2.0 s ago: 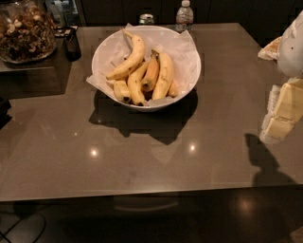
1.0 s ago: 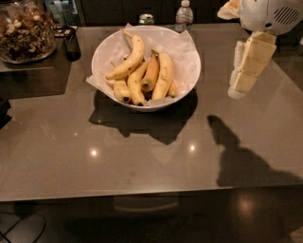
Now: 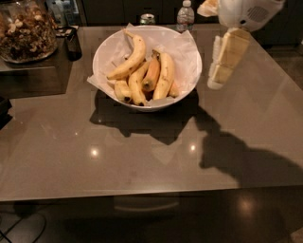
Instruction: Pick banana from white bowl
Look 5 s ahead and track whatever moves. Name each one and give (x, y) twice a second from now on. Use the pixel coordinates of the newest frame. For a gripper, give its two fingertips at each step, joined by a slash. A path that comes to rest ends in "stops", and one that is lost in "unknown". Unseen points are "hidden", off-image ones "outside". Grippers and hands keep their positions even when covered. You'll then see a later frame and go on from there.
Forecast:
robot gripper: (214, 86)/(198, 11) (207, 76)/(198, 26) (198, 62)/(196, 40) (187, 62)/(180, 34) (170, 59)/(158, 29) (150, 53)/(132, 23) (132, 52)/(111, 23) (126, 62)/(104, 37) (126, 77)/(105, 52) (126, 80)/(106, 57) (126, 73)/(106, 50)

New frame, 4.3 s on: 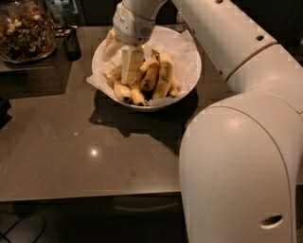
curved yellow banana: (132, 58) (132, 58) (132, 58) (132, 58) (130, 58) (128, 57) (130, 56) (136, 53) (150, 51) (164, 53) (178, 61)
robot gripper: (126, 83)/(106, 59) (126, 75)/(106, 52) (127, 75)/(107, 53) (128, 79)/(110, 57) (127, 78)/(112, 59) (124, 73)/(114, 61) (126, 70)/(118, 59) (137, 63)/(128, 51) (157, 55)/(149, 42) (176, 55)/(169, 39) (190, 63)/(185, 44)

